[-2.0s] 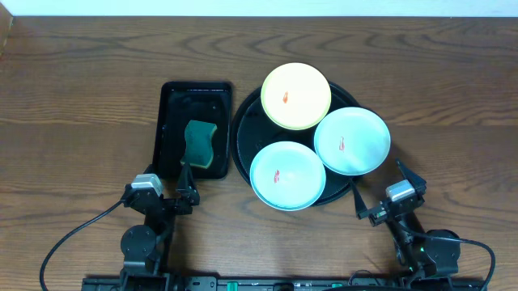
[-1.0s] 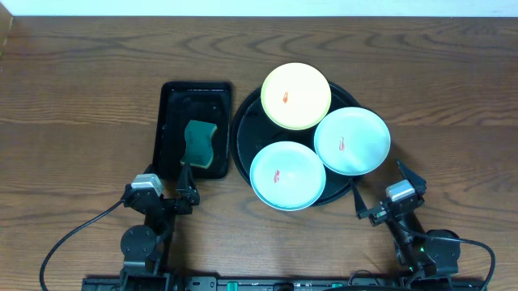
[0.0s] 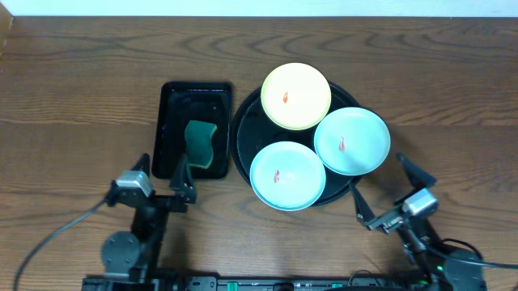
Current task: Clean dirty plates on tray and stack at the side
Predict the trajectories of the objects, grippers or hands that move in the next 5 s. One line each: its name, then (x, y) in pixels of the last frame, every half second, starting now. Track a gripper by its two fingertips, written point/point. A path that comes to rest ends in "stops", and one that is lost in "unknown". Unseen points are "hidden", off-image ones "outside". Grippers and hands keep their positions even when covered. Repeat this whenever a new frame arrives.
green sponge: (199, 144) (199, 144) (199, 144) (199, 144) (198, 145) (195, 147) (193, 143) (193, 138) (202, 106) (210, 101) (220, 97)
yellow plate: (295, 96) (295, 96) (295, 96) (295, 96) (295, 96) (295, 96) (295, 96) (295, 96) (295, 96) (293, 98) (283, 106)
robot's left gripper: (144, 153)/(181, 153) (141, 138)/(180, 130) (159, 151)/(193, 142) (189, 143)/(204, 142) (194, 144)/(201, 144) (192, 150)/(196, 150) (191, 140)/(195, 140) (188, 138)/(191, 138) (203, 93)/(206, 93) (207, 95)/(211, 95) (220, 86)/(224, 86)
robot's right gripper: (351, 180)/(396, 153) (345, 150)/(383, 128) (330, 143)/(360, 133) (329, 145)/(356, 134) (329, 148)/(356, 139) (329, 148)/(356, 140) (334, 148)/(360, 142) (339, 130)/(360, 129) (333, 84)/(354, 84) (322, 94)/(335, 94) (316, 105)/(316, 105)

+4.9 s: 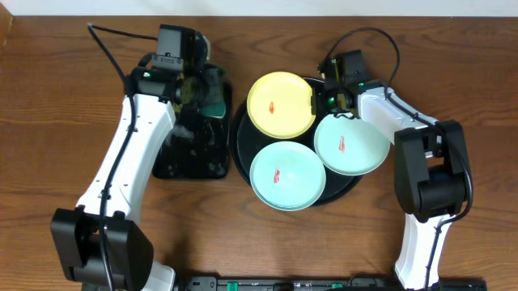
green sponge: (213, 96) (249, 102) (284, 108) (284, 107) (303, 104) (291, 94) (277, 95) (279, 102) (285, 114) (285, 119) (286, 124)
yellow plate: (282, 105) (288, 108) (294, 110) (295, 111) (297, 111) (296, 113) (295, 118) (302, 124) (301, 123) (299, 124) (297, 125)
light blue plate: (352, 141) (354, 144) (355, 147) (355, 148) (356, 150) (357, 150) (362, 147) (372, 141) (377, 138) (374, 138) (371, 138)
light blue plate: (287, 175) (287, 176) (287, 177) (287, 178) (285, 177) (287, 178) (301, 185) (322, 190) (333, 192) (330, 192) (327, 192)
round black tray: (300, 141) (301, 141) (301, 141) (302, 141) (302, 141) (303, 142) (307, 144) (319, 147) (324, 149) (321, 148) (318, 148)
robot's left gripper: (213, 87)/(217, 87) (268, 92)/(271, 92) (292, 104)/(295, 103) (270, 99)/(273, 99) (304, 97)/(307, 97) (277, 79)/(280, 79) (276, 92)/(280, 92) (284, 98)/(287, 97) (300, 121)/(303, 121) (305, 129)/(308, 129) (273, 116)/(277, 117)
robot's right gripper: (314, 103)/(314, 103) (326, 109)/(326, 109) (328, 110)/(328, 110) (327, 112)/(327, 112) (328, 113)/(328, 113) (329, 113)/(329, 113) (331, 116)/(331, 116) (340, 115)/(340, 115) (334, 117)/(334, 117) (333, 117)/(333, 117) (329, 119)/(329, 119)

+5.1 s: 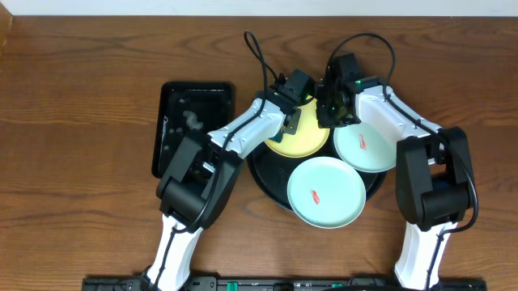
green sponge: (286, 124) (289, 127) (280, 119) (255, 99) (202, 121) (189, 136) stops
yellow plate: (296, 125) (296, 125) (295, 124) (291, 124) (294, 119) (304, 100) (307, 100) (306, 100) (305, 99) (355, 91) (434, 105)
light blue plate: (326, 192) (326, 192) (321, 192) (312, 192) stops
robot's left gripper: (273, 117)/(277, 118) (306, 131)/(310, 131) (265, 117)/(269, 117) (237, 87)/(241, 87) (190, 119)/(194, 119) (181, 131)/(185, 130) stops
robot's right gripper: (328, 119)/(328, 119) (329, 120)/(329, 120) (326, 120)/(326, 120) (326, 122)/(326, 122) (329, 116)/(329, 116) (339, 85)/(339, 85) (329, 85)/(329, 85) (321, 88)/(321, 88) (322, 87)/(322, 87) (382, 94)/(382, 94) (483, 125)/(483, 125)

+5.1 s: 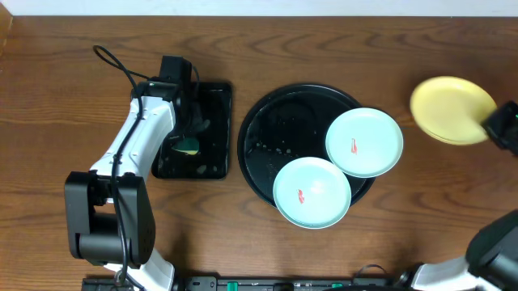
green sponge: (189, 136) (189, 136) (189, 136) (189, 136) (189, 136) (189, 136) (189, 134) (192, 135) (195, 141) (194, 145) (194, 140)
yellow plate: (453, 111) (458, 147) (467, 143) (465, 142) stops
light blue plate: (364, 142) (364, 142) (364, 142) (358, 136) (352, 129) (332, 124) (307, 123) stops
robot's left gripper: (182, 130)/(186, 129) (182, 129)/(186, 129) (182, 129)/(186, 128) (182, 129)/(186, 128) (182, 129)/(186, 128) (182, 129)/(186, 128) (182, 129)/(186, 128) (186, 126)/(189, 126) (189, 139)/(192, 138) stops
robot's right gripper: (495, 136)/(495, 136) (491, 155)/(503, 171) (458, 115)/(477, 130) (404, 128)/(420, 132) (399, 145)/(399, 145) (365, 122)/(365, 122) (343, 124)/(343, 124) (345, 127)/(345, 127) stops

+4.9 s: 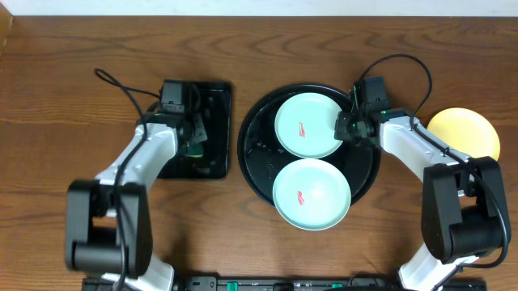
green sponge: (193, 137) (209, 138) (268, 97) (301, 104) (301, 124) (303, 124) (315, 116) (297, 108) (325, 129) (310, 131) (291, 124)
robot's left gripper: (187, 135)/(191, 134) (190, 139)/(193, 138) (257, 83)/(261, 83) (305, 104)/(308, 103) (299, 120)/(303, 121) (301, 115)/(305, 115) (306, 102)/(309, 102) (293, 97)/(296, 97) (323, 122)/(327, 122) (301, 128)/(304, 128) (286, 111)/(289, 112)

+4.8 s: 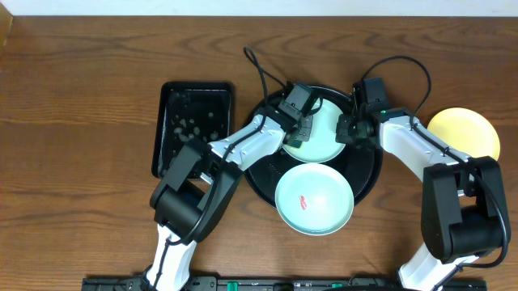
green sponge: (300, 129) (278, 117) (213, 134) (194, 142) stops
light blue plate: (312, 130) (310, 129) (311, 132) (317, 118) (321, 103) (310, 110) (311, 110) (314, 108) (318, 106) (338, 120) (455, 121)
robot's left gripper: (292, 120)/(296, 121) (269, 93)/(273, 94) (196, 128)/(200, 128) (186, 138)/(190, 137) stops
robot's right gripper: (347, 133)/(347, 133) (345, 133)/(345, 133) (346, 133)/(346, 133) (353, 105)/(353, 105) (347, 91)/(347, 91) (329, 97)/(329, 97) (331, 97)/(331, 97) (330, 96)/(330, 96) (339, 96)/(339, 96) (377, 112)/(377, 112) (494, 146)/(494, 146)

